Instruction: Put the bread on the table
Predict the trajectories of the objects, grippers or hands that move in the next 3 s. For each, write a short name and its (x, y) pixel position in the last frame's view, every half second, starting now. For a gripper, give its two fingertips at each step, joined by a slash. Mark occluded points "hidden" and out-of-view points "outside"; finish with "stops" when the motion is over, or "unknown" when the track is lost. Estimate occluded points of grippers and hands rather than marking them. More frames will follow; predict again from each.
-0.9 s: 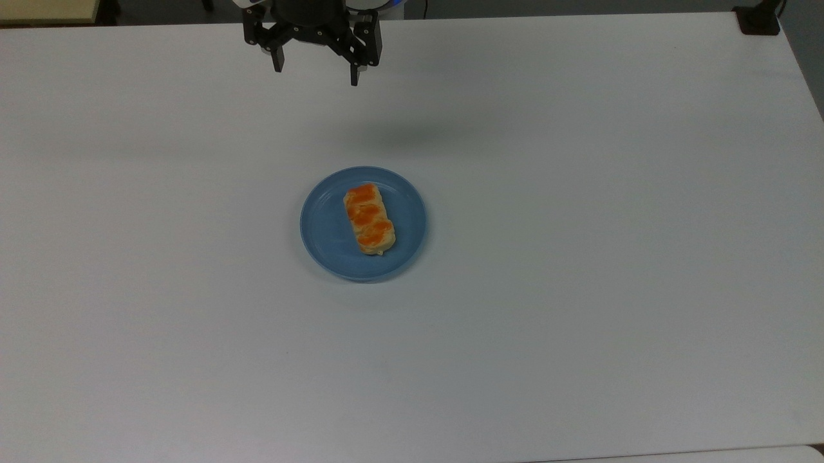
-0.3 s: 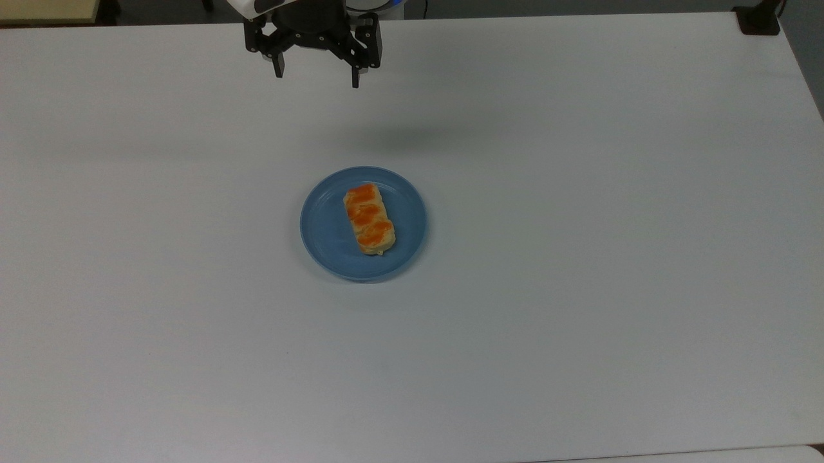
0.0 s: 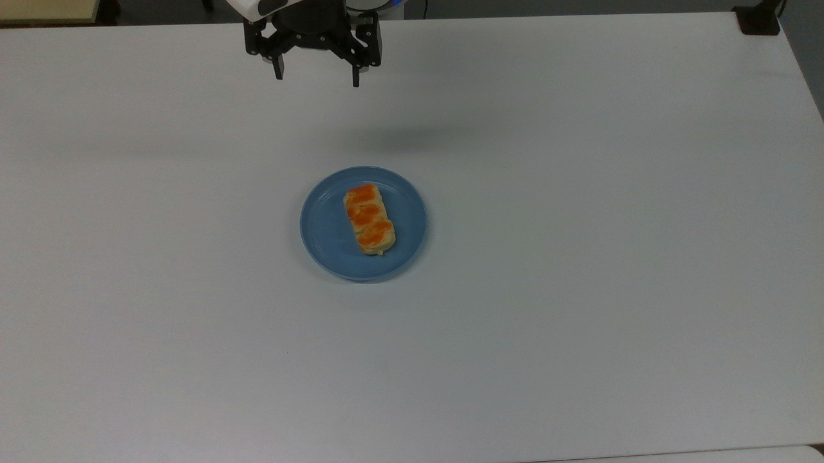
toasted bread piece: (369, 220) (369, 220) (369, 220) (369, 220) (365, 221) (258, 199) (189, 213)
gripper: (284, 75)/(353, 81) (297, 148)/(361, 143) (348, 200)/(404, 195) (352, 221)/(402, 217) (354, 223)/(381, 221) (236, 192)/(267, 192) (177, 210)/(208, 212)

